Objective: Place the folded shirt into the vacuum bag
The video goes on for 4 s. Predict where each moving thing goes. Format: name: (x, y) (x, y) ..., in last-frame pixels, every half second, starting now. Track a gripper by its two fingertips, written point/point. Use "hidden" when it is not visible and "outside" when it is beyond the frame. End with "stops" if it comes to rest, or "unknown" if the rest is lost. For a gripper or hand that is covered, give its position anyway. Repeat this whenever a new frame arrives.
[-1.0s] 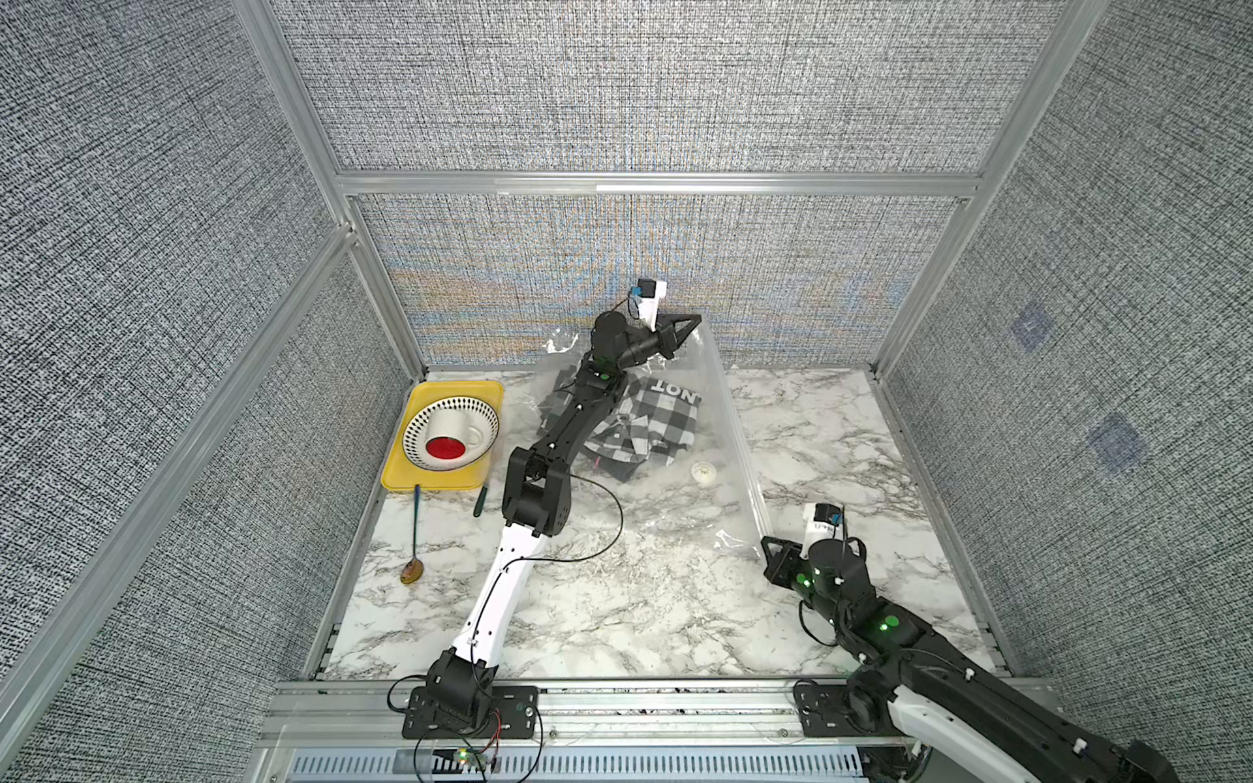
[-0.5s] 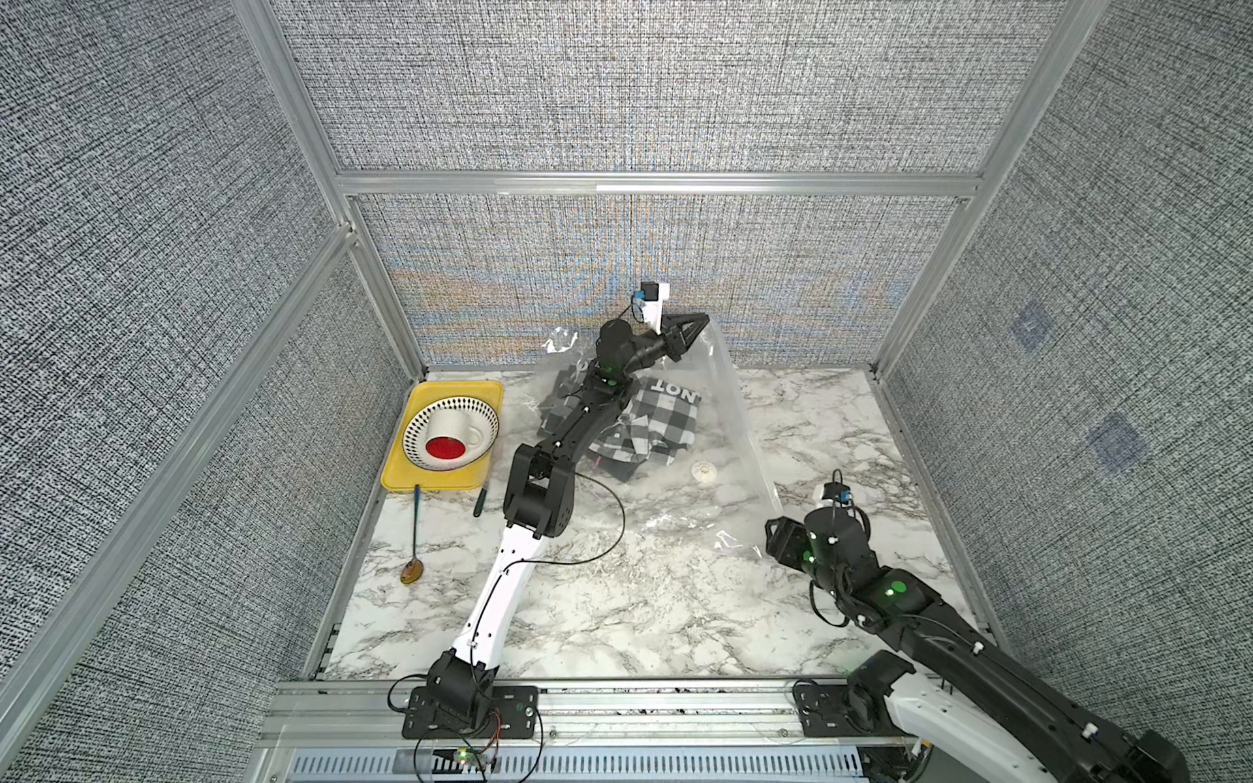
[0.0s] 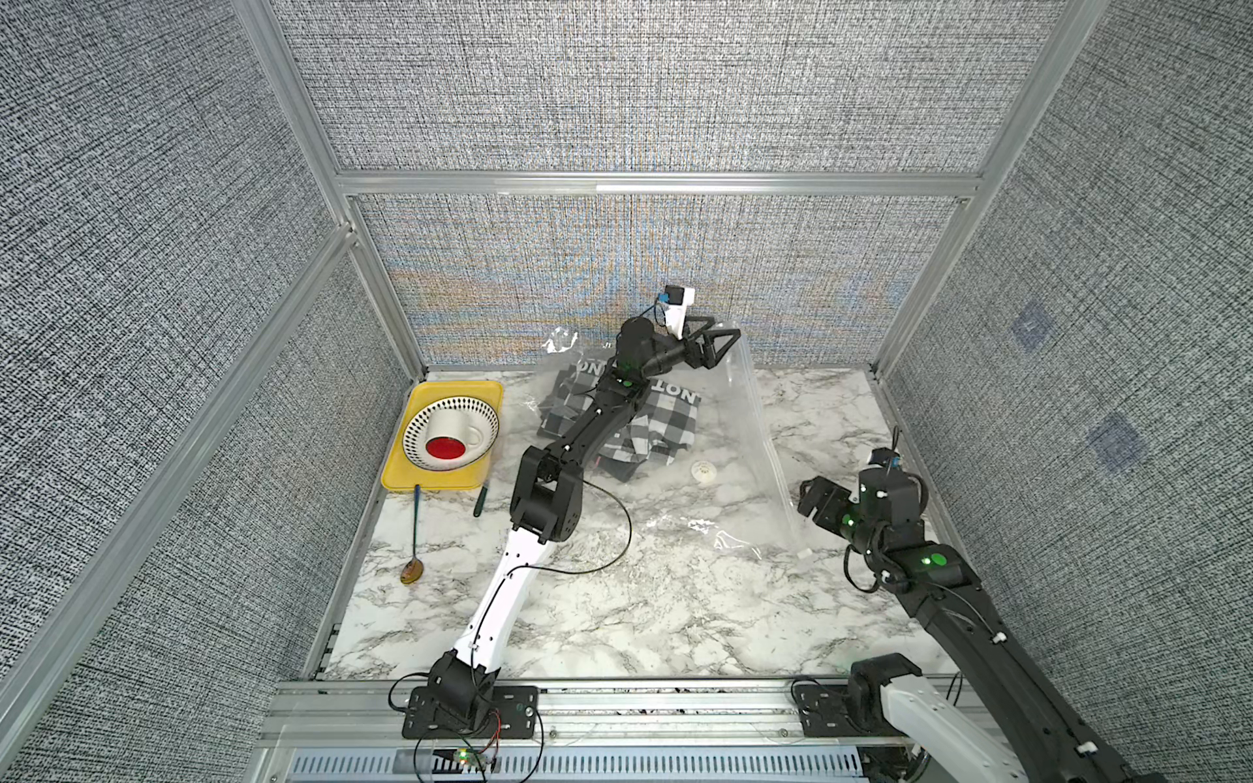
robot's left gripper: (715, 320)/(738, 332) (720, 298)/(750, 313) (661, 346)/(700, 366) (529, 429)/(577, 437) (458, 460)/(508, 454) (446, 479)/(494, 469) (469, 468)/(515, 467) stops
robot's right gripper: (804, 485)/(848, 506) (810, 463)/(854, 483) (834, 431)/(885, 446) (836, 455)/(887, 467) (824, 463)/(873, 474) (803, 469)/(853, 473) stops

